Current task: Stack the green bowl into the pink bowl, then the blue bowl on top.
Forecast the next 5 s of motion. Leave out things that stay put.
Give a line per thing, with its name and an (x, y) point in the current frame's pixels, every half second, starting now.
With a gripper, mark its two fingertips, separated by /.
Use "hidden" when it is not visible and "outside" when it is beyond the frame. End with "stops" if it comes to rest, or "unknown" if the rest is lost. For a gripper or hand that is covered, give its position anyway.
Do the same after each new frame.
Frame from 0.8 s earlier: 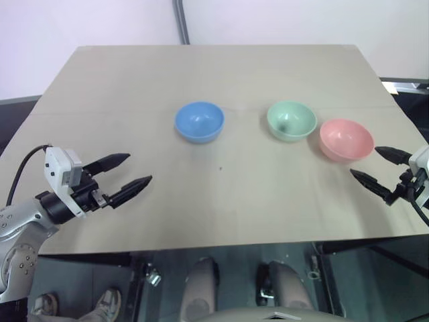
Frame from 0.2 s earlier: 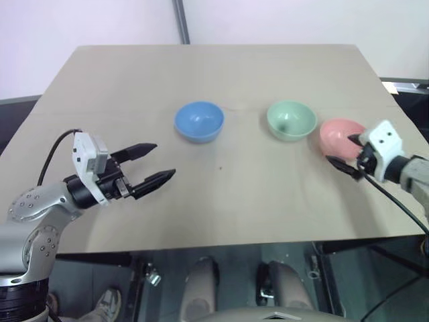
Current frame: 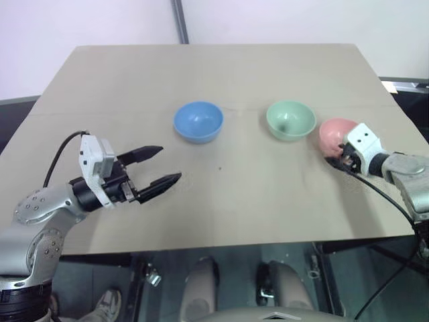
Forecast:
pink bowl: (344, 140) (294, 154) (252, 159) (234, 153) (232, 154) (231, 154) (233, 153) (235, 152) (234, 153) (235, 153) (231, 152)
green bowl: (292, 121) (292, 121) (292, 121) (290, 120) (288, 117) (264, 128) (228, 150) (233, 151) (234, 151) (236, 150) (231, 146)
blue bowl: (199, 122) (199, 122) (199, 122) (197, 122) (194, 123) (193, 123) (196, 122) (197, 122) (203, 100) (225, 120) (231, 140)
left gripper: (164, 148)/(182, 174) (155, 161)/(174, 184) (149, 169)/(170, 190) (151, 167)/(172, 189) (152, 167)/(173, 188) (148, 165)/(171, 185) (145, 135)/(168, 159) (168, 115)/(178, 139) (198, 110)/(199, 128) (218, 120)/(216, 141) (206, 113)/(209, 134)
right gripper: (339, 146)/(324, 158) (295, 163)/(280, 176) (254, 166)/(243, 185) (254, 144)/(248, 169) (288, 126)/(279, 143) (261, 134)/(254, 150) (235, 140)/(231, 165) (264, 129)/(254, 160) (278, 129)/(265, 156) (288, 125)/(273, 152) (295, 129)/(279, 155)

